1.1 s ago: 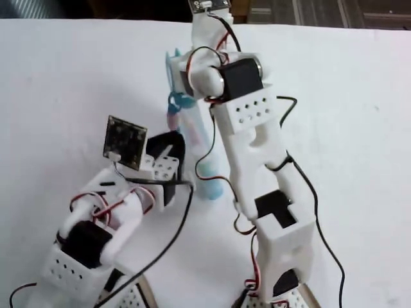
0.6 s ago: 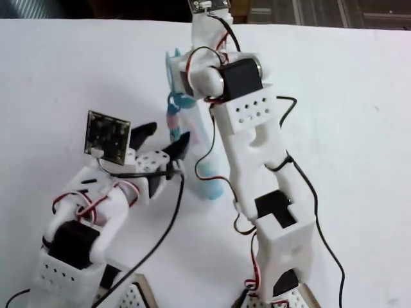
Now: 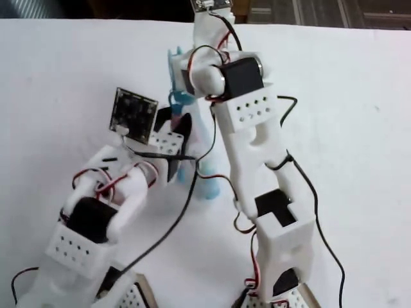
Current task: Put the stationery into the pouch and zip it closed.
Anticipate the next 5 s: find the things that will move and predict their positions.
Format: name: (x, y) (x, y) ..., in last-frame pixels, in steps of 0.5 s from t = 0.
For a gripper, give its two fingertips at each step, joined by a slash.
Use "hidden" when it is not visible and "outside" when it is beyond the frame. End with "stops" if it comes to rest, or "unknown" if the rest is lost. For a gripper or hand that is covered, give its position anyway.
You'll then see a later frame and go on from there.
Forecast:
clear pouch with blue trim: (194, 124) (191, 131) (192, 141) (193, 155) (196, 162) (187, 170) (142, 188) stops
left gripper: (171, 108)/(189, 114) (160, 132)/(175, 139) (164, 157)/(177, 167) (158, 174)/(170, 185) (150, 175)/(171, 190) (102, 161)/(161, 183) (59, 157)/(117, 157) (75, 170)/(105, 170) (88, 181)/(96, 182) (91, 185)/(98, 187) (94, 190)/(100, 191)
right gripper: (189, 79)/(182, 81) (182, 87)/(175, 89) (181, 93)/(174, 95) (185, 98)/(178, 99) (190, 100)/(183, 102) (196, 94)/(188, 97) (224, 75)/(217, 77) (261, 137)/(255, 139) (289, 189)/(283, 191) (280, 196)/(274, 198) (271, 203)/(265, 206)

